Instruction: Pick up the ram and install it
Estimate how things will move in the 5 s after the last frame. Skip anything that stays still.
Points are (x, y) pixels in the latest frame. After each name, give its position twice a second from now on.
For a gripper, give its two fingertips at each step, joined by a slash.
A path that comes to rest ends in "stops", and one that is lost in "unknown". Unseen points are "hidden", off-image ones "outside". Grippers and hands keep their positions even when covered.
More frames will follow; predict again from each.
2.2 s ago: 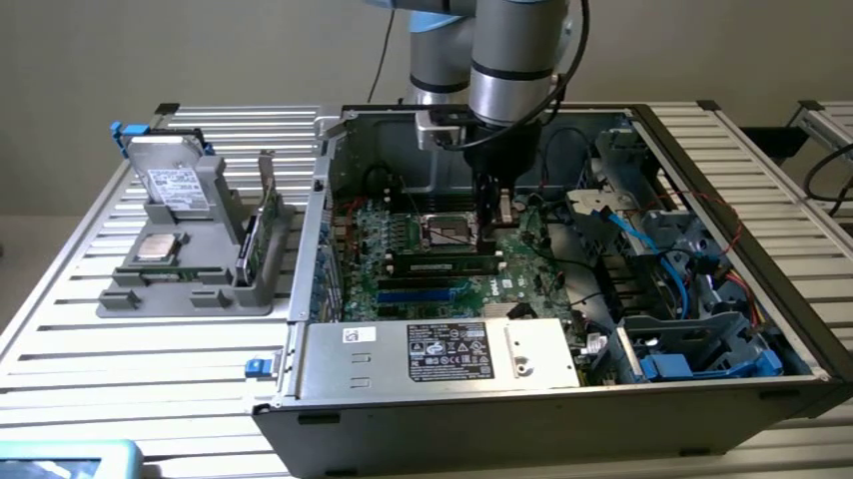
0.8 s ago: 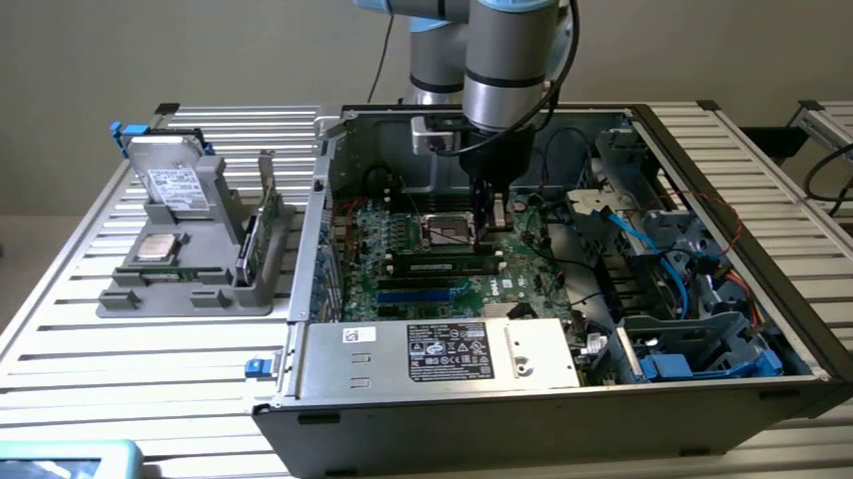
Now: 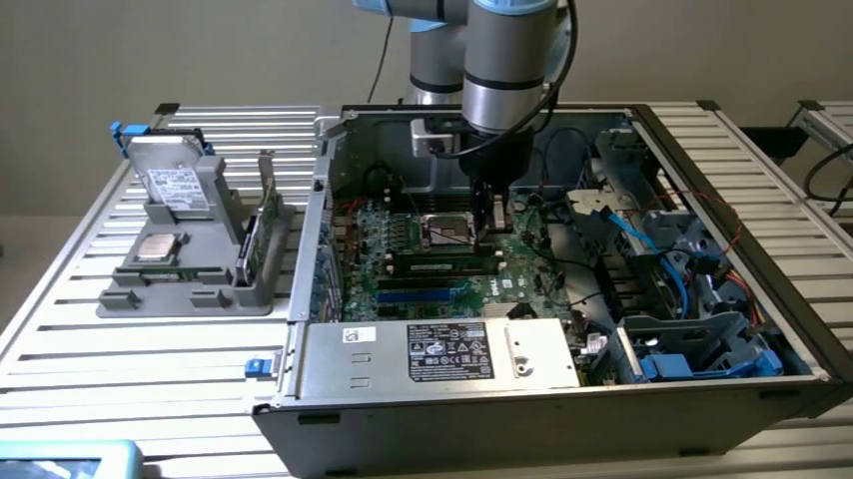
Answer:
gripper: (482, 254)/(482, 254) (482, 255)/(482, 255) (482, 255)/(482, 256) (481, 256)/(482, 257) (481, 257)/(481, 257) (481, 257)/(481, 258) (481, 258)/(481, 258) (480, 257)/(480, 258) (469, 256)/(469, 256) (455, 256)/(455, 257) (443, 255)/(443, 255)

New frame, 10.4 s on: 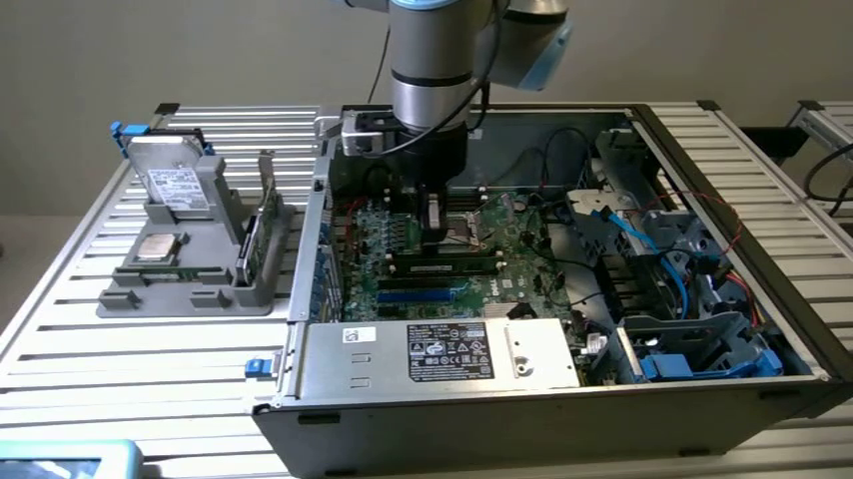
gripper: (429, 253)/(429, 254) (434, 251)/(434, 252) (442, 250)/(442, 251) stops

